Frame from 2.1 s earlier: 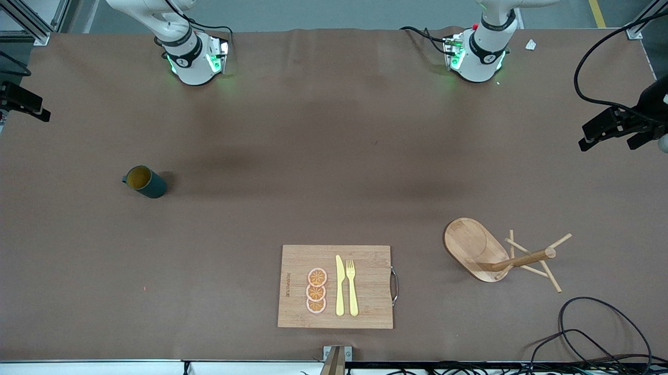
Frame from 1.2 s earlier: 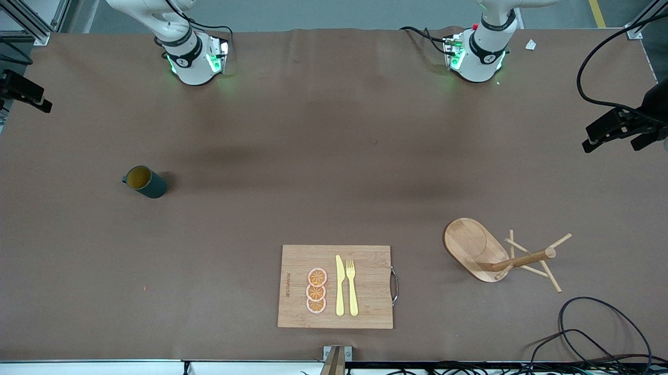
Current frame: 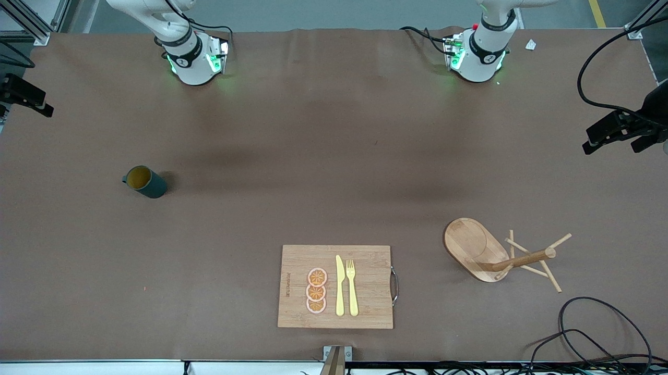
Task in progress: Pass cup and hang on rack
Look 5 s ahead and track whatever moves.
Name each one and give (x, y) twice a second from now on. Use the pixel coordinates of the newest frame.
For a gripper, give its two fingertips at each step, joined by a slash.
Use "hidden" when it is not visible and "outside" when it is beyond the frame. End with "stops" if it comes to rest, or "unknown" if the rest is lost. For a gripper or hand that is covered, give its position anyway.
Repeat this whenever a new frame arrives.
dark teal mug: (146, 182) (146, 182) (146, 182) (146, 182) (146, 182) (146, 182) (154, 181) (193, 176) (234, 173) (276, 172) (318, 172)
robot's right gripper: (5, 112)/(50, 113) (38, 143)/(77, 144) (58, 180)/(94, 170) (80, 193)/(110, 180) (102, 196)/(128, 181) (118, 192)/(134, 182) (130, 187)/(131, 187) (166, 183)/(167, 183) (225, 169)/(226, 169) (276, 165)/(277, 165) (310, 170)/(312, 170)

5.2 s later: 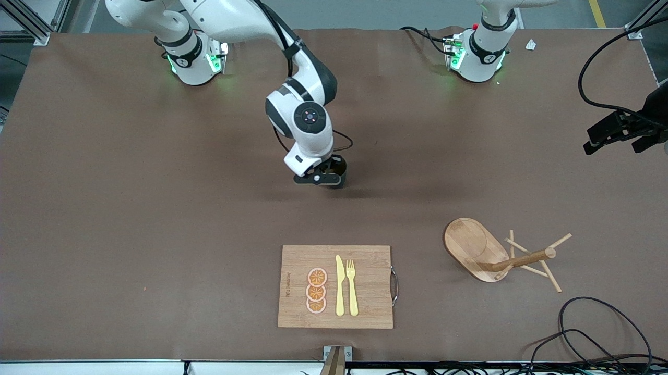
robot's left gripper: (587, 151)/(632, 149) (583, 155)/(626, 154) (554, 156)/(592, 145) (505, 151)/(538, 130) (450, 147)/(479, 120) (366, 158)/(388, 133) (333, 164)/(351, 142) (325, 167)/(341, 148) (324, 172)/(339, 154) (327, 174)/(339, 159) (331, 171)/(334, 166)
robot's right gripper: (320, 170)/(322, 170) (334, 166)/(335, 166) (329, 167)/(339, 167) (303, 162)/(333, 164) (205, 180)/(238, 180) (113, 172)/(147, 171) (76, 158)/(114, 159) (63, 146)/(101, 148) (65, 130)/(104, 133) (59, 123)/(99, 127) (43, 115)/(86, 118)

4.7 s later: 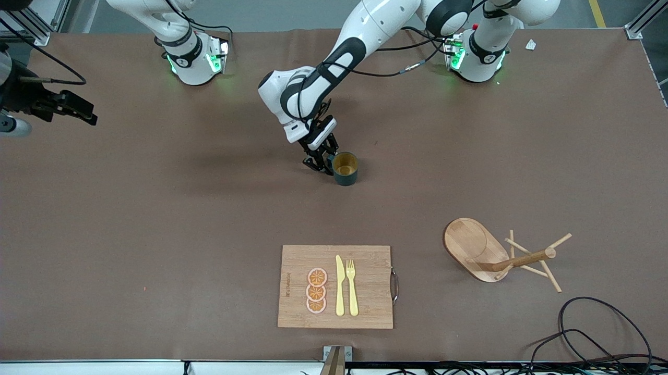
dark teal mug: (344, 169) (344, 173) (349, 184) (362, 200) (404, 212) (446, 224) (475, 229) (495, 231) (509, 235) (516, 238) (516, 239)
robot's left gripper: (329, 173)/(337, 163) (329, 174)/(332, 169) (325, 179)/(328, 174) (335, 190)/(338, 183) (373, 205)/(374, 197) (431, 212)/(433, 204) (468, 212)/(469, 206) (491, 214)/(492, 208) (503, 218)/(503, 213) (516, 217)/(515, 213) (514, 217)/(513, 213)
robot's right gripper: (52, 118)/(93, 121) (36, 116)/(79, 120) (43, 115)/(83, 118) (35, 114)/(77, 118) (35, 108)/(77, 112) (28, 103)/(72, 105) (18, 102)/(62, 105) (9, 104)/(53, 105) stops

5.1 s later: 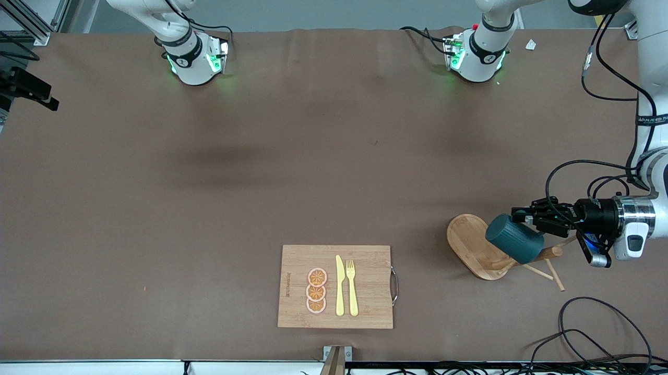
robot's left gripper: (513, 217)/(512, 213) (512, 217)/(511, 212) (513, 217)/(512, 212) (509, 218)/(508, 214) (505, 220)/(505, 216) (515, 228)/(510, 211) (534, 229)/(527, 206) (560, 204)/(559, 182) (563, 166)/(593, 156) (560, 147)/(597, 143) (548, 142)/(591, 139)

